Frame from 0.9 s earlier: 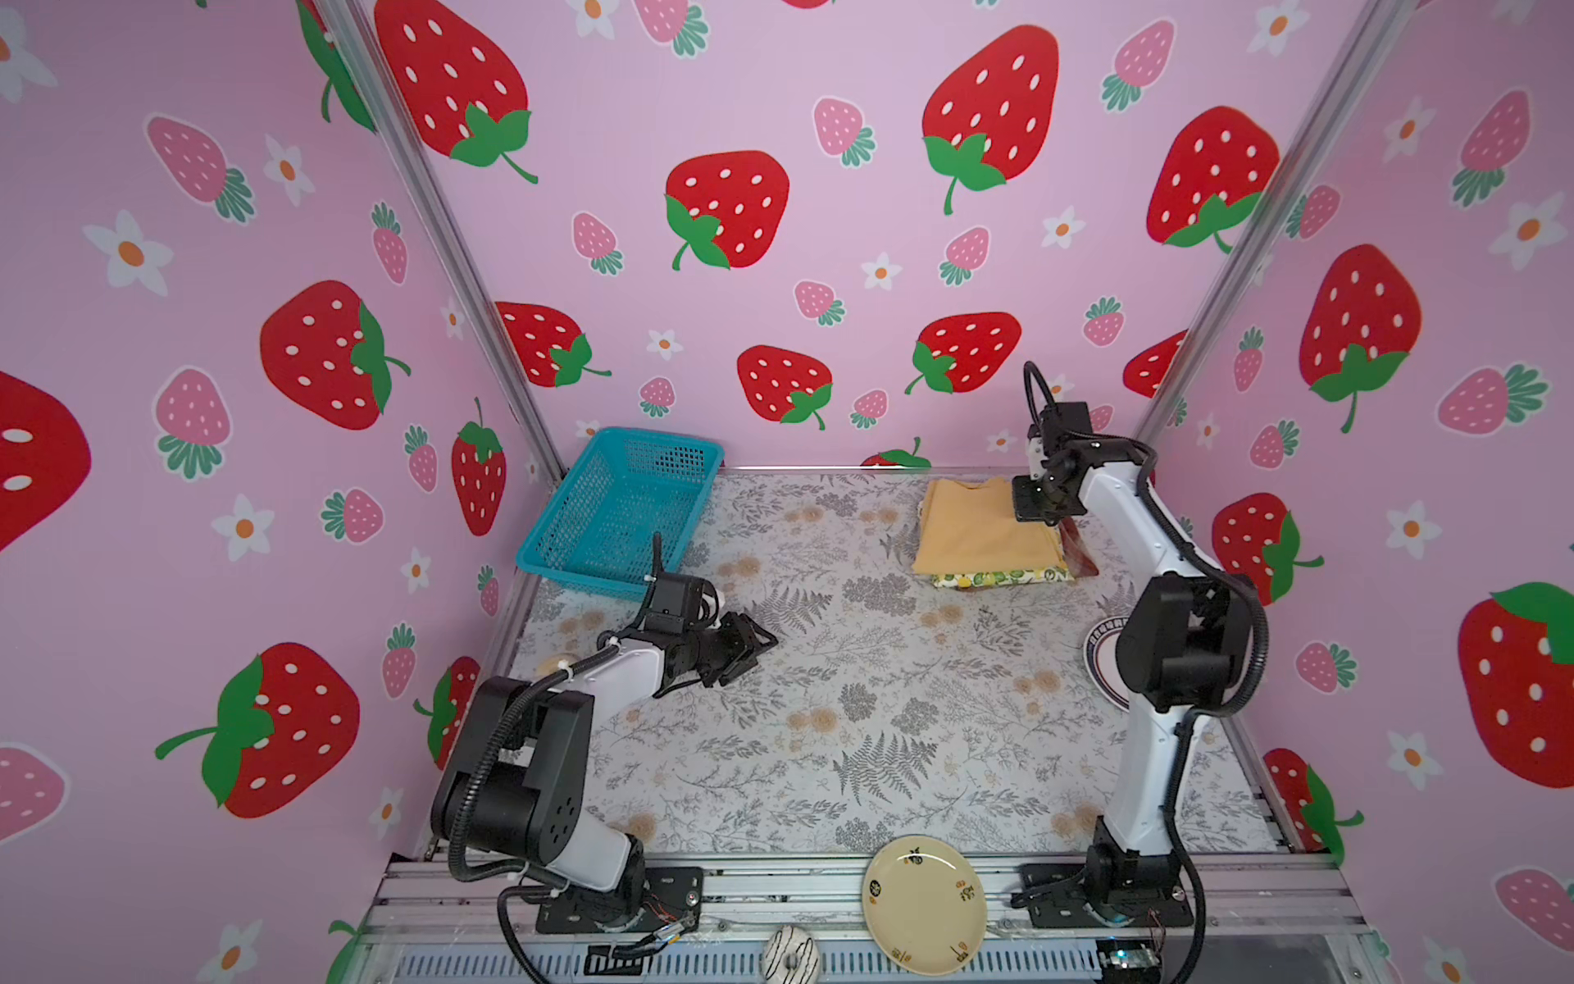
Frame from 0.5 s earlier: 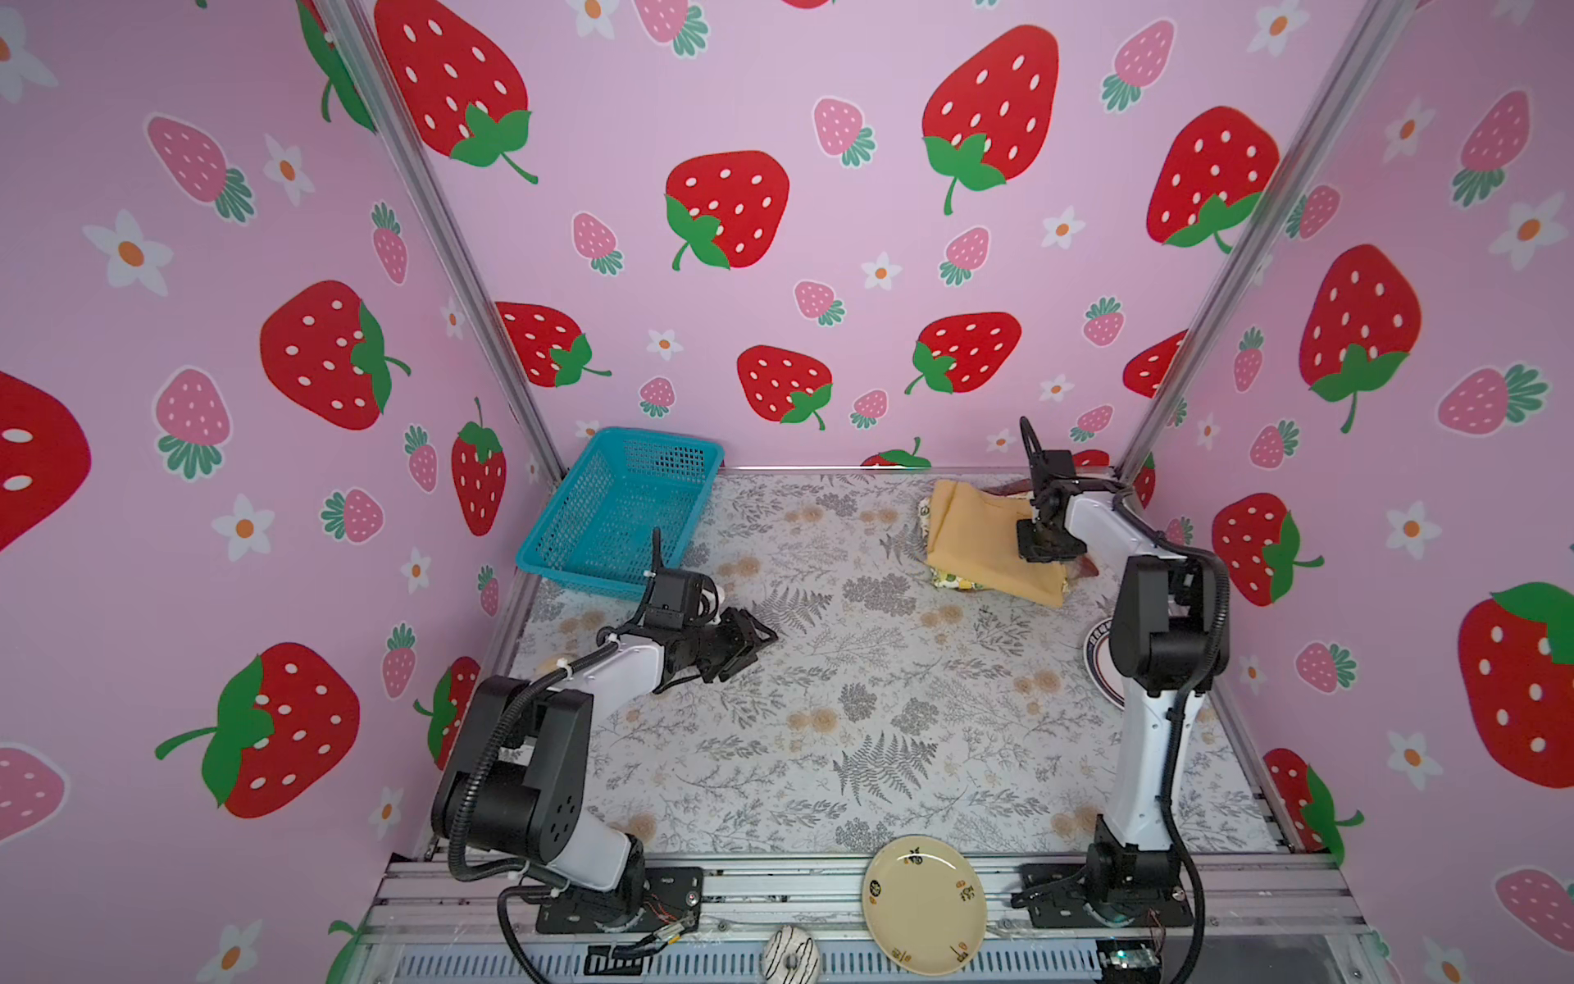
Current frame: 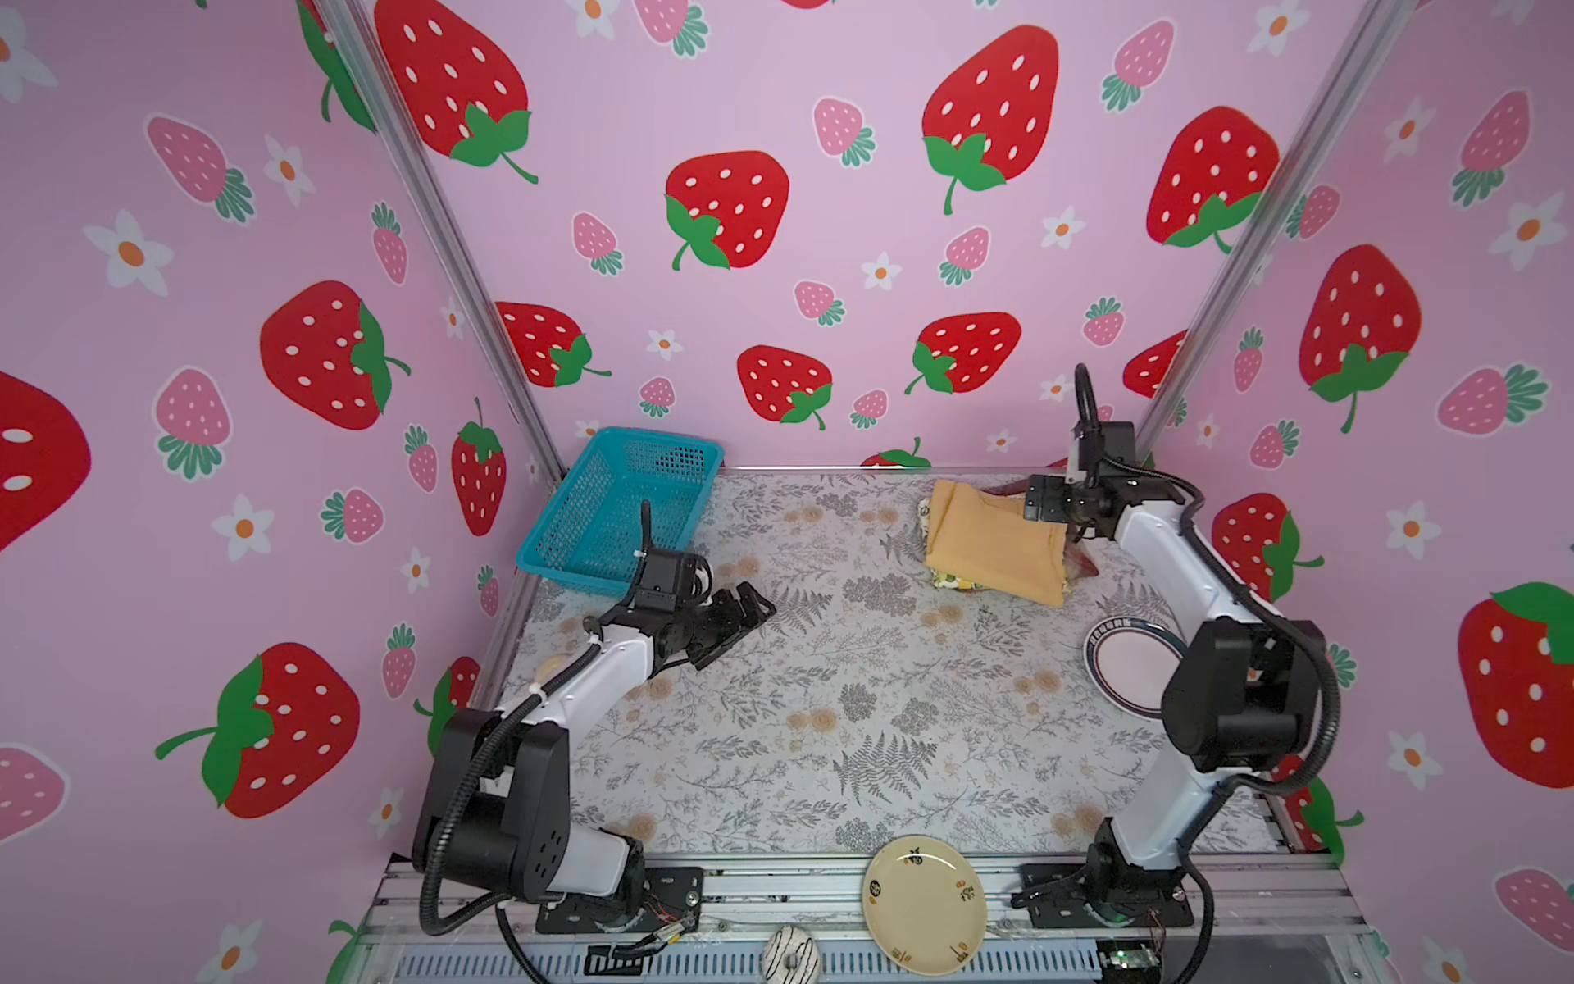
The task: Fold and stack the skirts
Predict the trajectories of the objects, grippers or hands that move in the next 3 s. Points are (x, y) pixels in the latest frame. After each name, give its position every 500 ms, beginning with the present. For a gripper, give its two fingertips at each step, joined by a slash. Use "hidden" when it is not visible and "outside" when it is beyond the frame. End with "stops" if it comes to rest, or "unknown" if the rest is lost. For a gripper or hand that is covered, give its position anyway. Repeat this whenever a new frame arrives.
robot's left gripper: (733, 636)/(772, 609) (657, 611)/(711, 591) (585, 634)/(645, 610) (580, 634)/(635, 611) (616, 614)/(672, 604) stops
robot's right gripper: (1035, 492)/(1094, 504) (1006, 538)/(1059, 551) (997, 558)/(1048, 570) (1008, 567)/(1060, 581) (1035, 591)/(1097, 603) stops

